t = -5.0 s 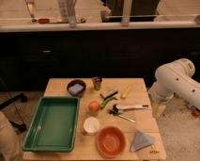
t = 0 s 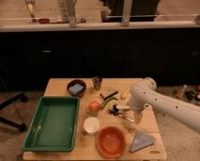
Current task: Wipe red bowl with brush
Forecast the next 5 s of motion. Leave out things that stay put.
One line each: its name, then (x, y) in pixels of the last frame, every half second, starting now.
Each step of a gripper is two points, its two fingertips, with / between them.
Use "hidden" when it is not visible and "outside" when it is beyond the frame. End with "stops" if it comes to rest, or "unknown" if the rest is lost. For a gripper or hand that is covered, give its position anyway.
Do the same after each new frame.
white dish brush with black bristles: (130, 108) (131, 107) (131, 105) (132, 104) (133, 103) (133, 102) (134, 101) (135, 100) (135, 98) (136, 97) (137, 96)
robot's right gripper: (137, 123)/(125, 106) (137, 122)/(126, 105) (136, 119)/(127, 102) (135, 117)/(127, 100) (136, 118)/(128, 101) (135, 118)/(128, 103) (133, 114)/(130, 108) (134, 107)/(133, 106) (135, 105)/(134, 103) (136, 101)/(135, 100) (136, 99)/(136, 97)

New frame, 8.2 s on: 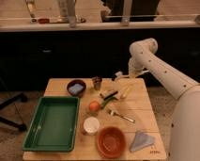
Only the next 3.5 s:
white dish brush with black bristles: (130, 75) (129, 74) (129, 73) (129, 76) (130, 79) (132, 85) (132, 92) (131, 96)
robot's right gripper: (131, 78)/(130, 77) (130, 76)/(129, 75) (129, 76)/(128, 75) (130, 79)/(129, 78) (130, 81)/(130, 80) (132, 87)/(131, 86) (132, 94)/(132, 92) (131, 102)/(130, 100)

